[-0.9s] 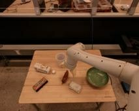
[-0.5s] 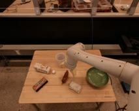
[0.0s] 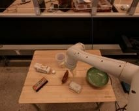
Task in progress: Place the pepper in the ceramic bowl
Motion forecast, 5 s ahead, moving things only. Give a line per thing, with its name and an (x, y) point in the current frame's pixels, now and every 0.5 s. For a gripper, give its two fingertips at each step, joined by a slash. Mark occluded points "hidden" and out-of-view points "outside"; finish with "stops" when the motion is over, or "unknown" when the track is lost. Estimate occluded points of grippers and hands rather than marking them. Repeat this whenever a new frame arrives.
robot's right gripper: (72, 75)/(60, 67) (72, 75)/(60, 67) (72, 75)/(60, 67) (72, 75)/(60, 66) (72, 73)/(60, 64) (72, 75)/(60, 67) (73, 76)/(61, 69) (72, 76)/(60, 70) (70, 75)/(59, 69) (68, 76)/(60, 72) (68, 76)/(60, 72)

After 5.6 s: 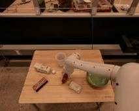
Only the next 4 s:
dark red pepper: (65, 77) (65, 77) (66, 77) (76, 78) (91, 82) (97, 72) (99, 71) (97, 72) (96, 72)
robot's right gripper: (68, 76)/(61, 73) (65, 75)/(64, 74) (65, 73)/(64, 73) (77, 75)/(76, 75) (93, 79)/(92, 78) (98, 70)/(97, 69) (101, 69)/(100, 68) (100, 72)/(96, 66) (99, 77)/(93, 63)

